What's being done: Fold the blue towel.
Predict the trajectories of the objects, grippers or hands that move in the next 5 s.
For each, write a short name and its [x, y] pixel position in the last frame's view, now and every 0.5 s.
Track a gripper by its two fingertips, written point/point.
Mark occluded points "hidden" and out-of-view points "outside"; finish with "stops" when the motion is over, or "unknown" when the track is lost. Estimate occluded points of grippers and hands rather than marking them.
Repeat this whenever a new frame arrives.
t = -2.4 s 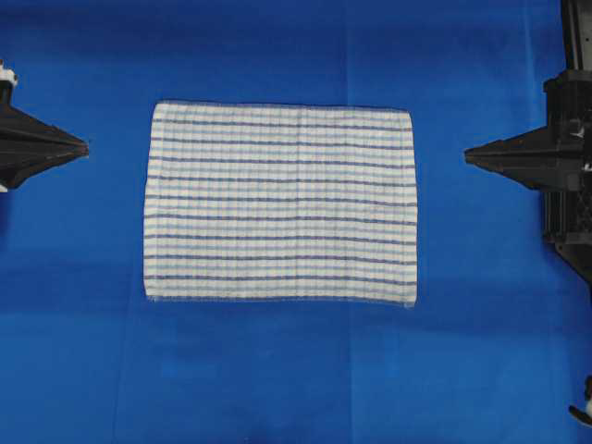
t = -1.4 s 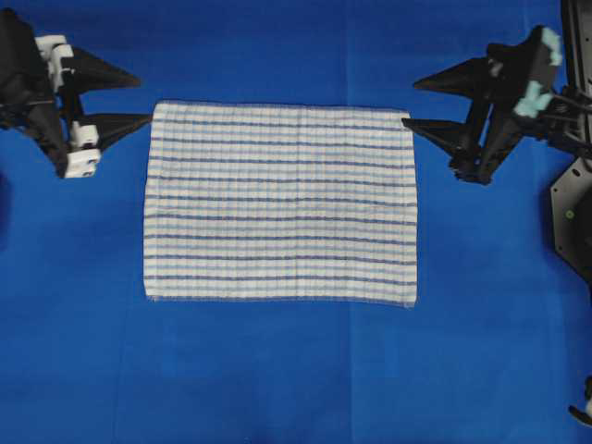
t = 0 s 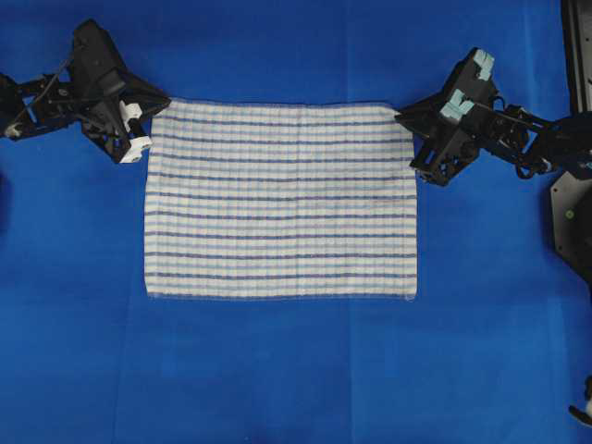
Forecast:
blue-striped white towel: [281, 201] [281, 200] [281, 204] [280, 228] [280, 245] [280, 248] [280, 248] [280, 248] [280, 248] [281, 246] [281, 239]
robot's left gripper: [165, 99]/[168, 105] [170, 107]/[173, 113] [169, 116]/[172, 122] [157, 177]/[158, 183] [146, 242]/[145, 249] [150, 255]/[149, 262] [153, 235]/[146, 282] [158, 201]/[158, 239] [165, 181]/[172, 216] [173, 193]/[176, 208] [172, 200]/[173, 204]
robot's right gripper: [400, 121]/[402, 118] [401, 117]/[403, 114] [403, 119]/[405, 116] [409, 165]/[411, 162] [415, 235]/[416, 231] [410, 255]/[411, 251] [407, 270]/[414, 236] [399, 249]/[412, 205] [396, 217]/[415, 178] [395, 210]/[402, 195] [397, 208]/[399, 205]

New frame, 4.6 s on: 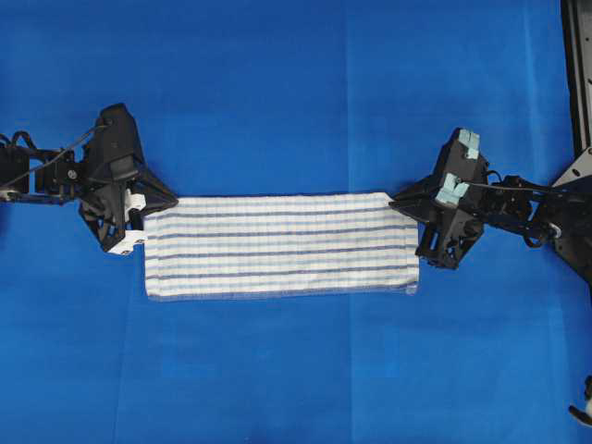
blue-striped white towel: [281, 245] [280, 237] [280, 229] [289, 210] [304, 180] [334, 157] [357, 156] [345, 169] [319, 184] [300, 182] [282, 179]
robot's left gripper: [173, 200]/[174, 204] [169, 202]/[170, 206] [163, 191]/[164, 196] [177, 212]/[178, 216] [246, 249]/[247, 254] [338, 271]/[339, 276] [378, 280]/[379, 284] [358, 277]/[359, 281] [299, 276]/[300, 281] [290, 266]/[294, 298] [258, 240]/[264, 286]
robot's right gripper: [397, 208]/[399, 205] [397, 208]/[398, 205] [405, 202]/[406, 199] [394, 174]/[396, 171] [372, 104]/[374, 101] [367, 48]/[369, 45] [356, 29]/[358, 26] [335, 37]/[337, 34] [291, 42]/[293, 39] [281, 54]/[289, 42] [272, 63]/[299, 21]

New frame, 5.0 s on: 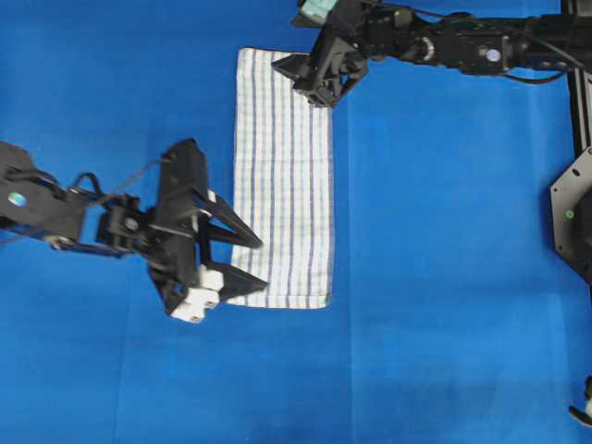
blue-striped white towel: [282, 179] [282, 179] [282, 179] [282, 179] [282, 179] [282, 179] [284, 176] [286, 172] [287, 173] [286, 189] [286, 222]
robot's left gripper: [260, 242]/[266, 288] [214, 142]/[224, 189] [205, 107]/[218, 153] [229, 59]/[249, 100] [229, 40]/[253, 74] [231, 42]/[253, 70] [250, 65]/[253, 69] [251, 56]/[254, 60] [249, 47]/[252, 52] [253, 97]/[255, 102] [248, 209]/[249, 216]
robot's right gripper: [271, 64]/[299, 22] [317, 63]/[346, 20] [336, 67]/[366, 26] [331, 66]/[363, 26] [321, 75]/[354, 42] [320, 78]/[351, 49] [329, 70]/[332, 67] [329, 68]/[331, 66] [326, 66]/[329, 63] [323, 110]/[326, 106] [329, 190]/[331, 187]

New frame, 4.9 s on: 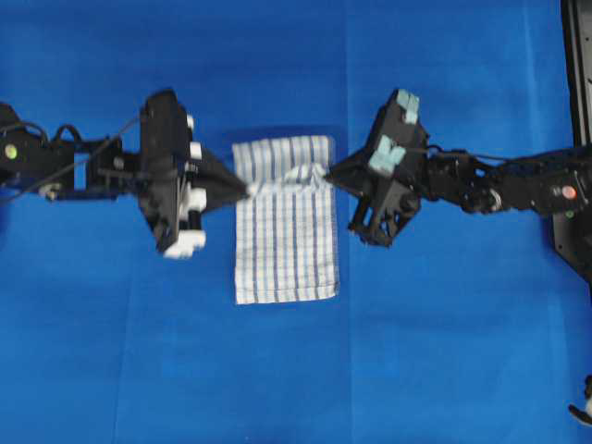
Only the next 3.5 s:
blue-striped white towel: [286, 219] [285, 231] [285, 236] stops
robot's left gripper: [249, 187]/[250, 193] [243, 255]/[242, 261] [242, 269]/[241, 275] [242, 259]/[241, 279] [235, 236]/[231, 294] [172, 210]/[162, 271] [102, 189]/[85, 253] [82, 182]/[69, 241]
robot's right gripper: [327, 177]/[329, 174] [331, 231]/[333, 227] [333, 242]/[334, 238] [329, 255]/[340, 228] [326, 263]/[343, 213] [390, 234]/[399, 176] [454, 221]/[457, 161] [460, 222]/[463, 167]

